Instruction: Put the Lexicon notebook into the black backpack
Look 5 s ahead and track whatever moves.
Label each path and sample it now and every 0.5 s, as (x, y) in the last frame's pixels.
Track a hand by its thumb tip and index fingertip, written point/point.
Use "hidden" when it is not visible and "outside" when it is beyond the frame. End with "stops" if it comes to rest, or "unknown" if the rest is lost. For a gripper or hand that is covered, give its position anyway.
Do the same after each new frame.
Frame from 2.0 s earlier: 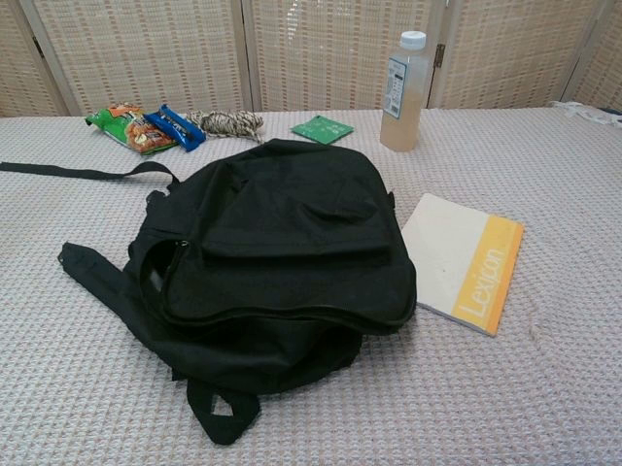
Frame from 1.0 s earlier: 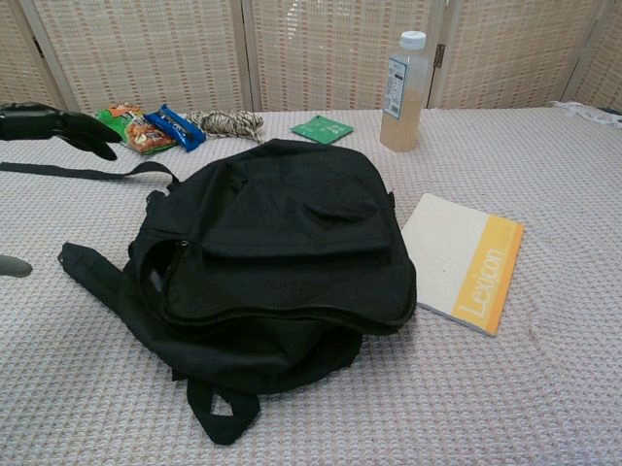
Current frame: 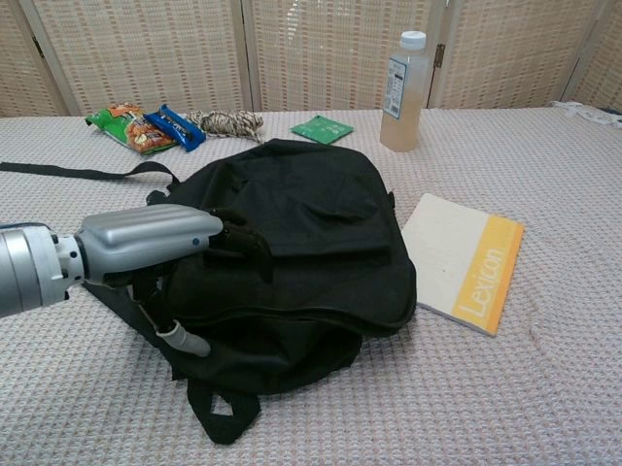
black backpack: (266, 269) (262, 266) (262, 266) (261, 258) (259, 248) stops
white and yellow Lexicon notebook: (453, 261) (453, 261) (453, 261) (453, 261) (453, 261) (453, 261) (453, 261) (451, 261) (443, 257) (437, 253) (432, 244)
left robot hand: (208, 351)/(268, 281) (199, 314)/(239, 267) (221, 274)/(238, 257) (218, 190)/(232, 182) (204, 135)/(216, 130) (198, 136)/(211, 134) (195, 142)/(208, 140) (193, 148)/(206, 146) stops
right robot hand: outside outside outside outside (603, 232)/(583, 156) (557, 267)/(509, 200) (527, 286)/(469, 226) (508, 288)/(453, 236) (497, 283)/(448, 243) (490, 275)/(453, 239) (483, 259)/(451, 228)

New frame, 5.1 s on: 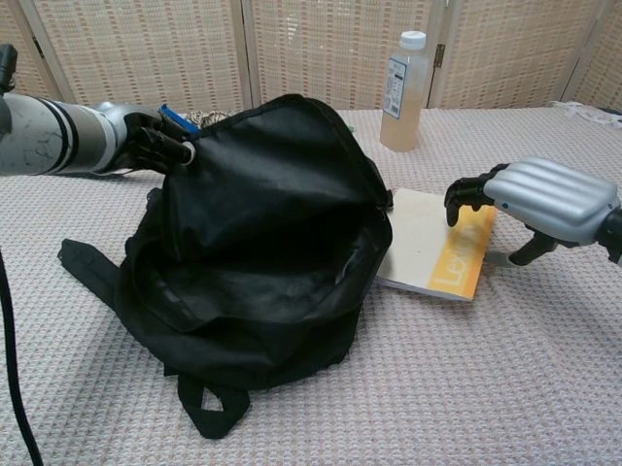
black backpack: (255, 246) (249, 244) (248, 244) (249, 244) (251, 242) (253, 238) (253, 235) (252, 233) (252, 227) (251, 220) (253, 216)
white and yellow Lexicon notebook: (431, 243) (423, 233) (417, 228) (422, 223) (463, 178) (470, 126) (383, 144) (260, 225) (236, 262) (262, 257) (269, 248)
left robot hand: (191, 148)/(204, 145) (192, 144)/(205, 142) (193, 142)/(206, 139) (199, 138)/(211, 135) (212, 126)/(223, 123) (220, 112)/(231, 111) (219, 107)/(230, 106) (222, 103)/(232, 102) (218, 91)/(228, 90) (210, 80)/(223, 78) (211, 78)/(223, 77)
right robot hand: (481, 256)/(451, 225) (466, 238)/(445, 213) (449, 231)/(437, 217) (448, 223)/(445, 214) (502, 176)/(495, 156) (522, 130)/(510, 98) (433, 149)/(428, 120) (333, 224)/(324, 196) (294, 263)/(284, 240) (302, 258)/(295, 241) (306, 249)/(295, 227)

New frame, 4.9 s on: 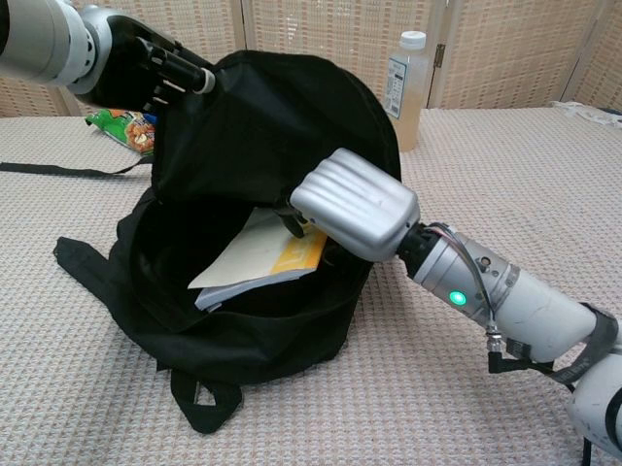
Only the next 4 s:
black backpack: (253, 217) (255, 216) (256, 216) (255, 216) (255, 219) (255, 234) (255, 260) stops
white and yellow Lexicon notebook: (267, 249) (274, 243) (278, 250) (259, 252) (248, 255) (260, 265) (260, 265) hidden hidden
left robot hand: (211, 78)/(223, 76) (213, 82)/(224, 80) (214, 84)/(225, 82) (217, 84)/(228, 82) (220, 85)/(231, 84) (223, 99)/(241, 99) (206, 125)/(235, 115) (143, 138)/(169, 83) outside
right robot hand: (304, 249)/(299, 236) (311, 248)/(276, 191) (333, 245)/(266, 142) (311, 249)/(225, 152) (298, 256)/(201, 176) (348, 263)/(249, 166) (439, 262)/(342, 137) (531, 230)/(454, 93) outside

